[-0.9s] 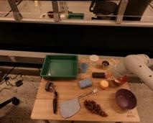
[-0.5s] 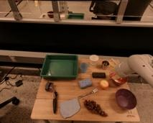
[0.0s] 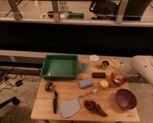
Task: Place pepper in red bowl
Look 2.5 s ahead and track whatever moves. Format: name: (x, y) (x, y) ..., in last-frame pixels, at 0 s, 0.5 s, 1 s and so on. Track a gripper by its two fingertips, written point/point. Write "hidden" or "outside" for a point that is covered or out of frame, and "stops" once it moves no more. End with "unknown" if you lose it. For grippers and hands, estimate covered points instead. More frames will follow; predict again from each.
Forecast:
red pepper: (115, 75) (117, 75) (117, 75) (117, 75) (117, 76) (118, 77)
robot's right gripper: (115, 75)/(113, 71) (118, 75)/(116, 71) (118, 75)/(116, 71) (119, 77)/(115, 70) (122, 80)/(114, 66) (122, 80)/(114, 66)

